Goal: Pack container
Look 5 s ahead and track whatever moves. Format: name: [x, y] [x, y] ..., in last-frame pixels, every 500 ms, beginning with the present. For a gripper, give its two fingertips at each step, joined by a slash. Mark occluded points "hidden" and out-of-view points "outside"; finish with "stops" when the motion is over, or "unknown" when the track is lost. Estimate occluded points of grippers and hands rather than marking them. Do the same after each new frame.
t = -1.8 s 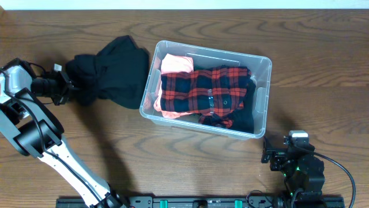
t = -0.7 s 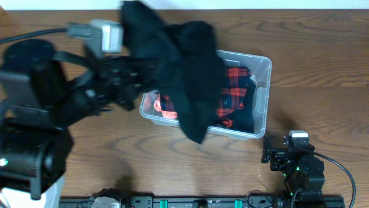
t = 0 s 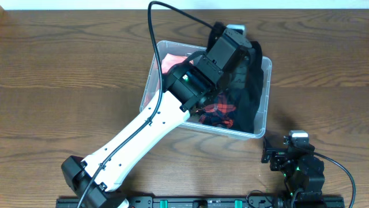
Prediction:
black garment: [236, 80] [223, 86] [216, 89] [214, 92] [214, 92] [214, 96] [212, 102] [212, 102] [212, 102] [210, 101] [204, 82]
clear plastic bin: [206, 90] [206, 90] [206, 90] [206, 90] [206, 90] [205, 93] [205, 97] [205, 97] [205, 97] [205, 97] [200, 82]
pink garment: [174, 86] [174, 86] [174, 86] [174, 86] [174, 86] [173, 87] [172, 88] [172, 88] [172, 88] [172, 88] [165, 81]
robot's left gripper: [234, 65]/[235, 65] [179, 86]/[187, 87] [167, 70]/[175, 70] [183, 96]/[187, 97] [201, 62]/[211, 64] [218, 77]/[226, 79] [223, 74]/[232, 77] [225, 74]/[233, 77] [219, 70]/[227, 72] [216, 109]/[226, 112] [218, 101]/[227, 101]

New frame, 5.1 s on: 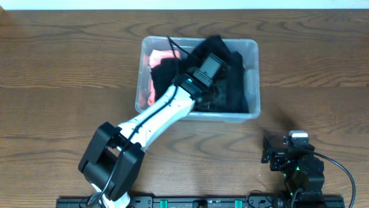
black garment: [203, 77] [199, 75] [195, 74] stops
clear plastic bin: [198, 79] [195, 77] [191, 76] stops
robot's left gripper: [214, 95]/[223, 95] [194, 105]/[208, 104] [115, 93]/[155, 94] [79, 120]/[122, 121] [53, 127]/[94, 114] [72, 131]/[105, 120] [88, 128]/[117, 119] [97, 129]/[124, 121] stops

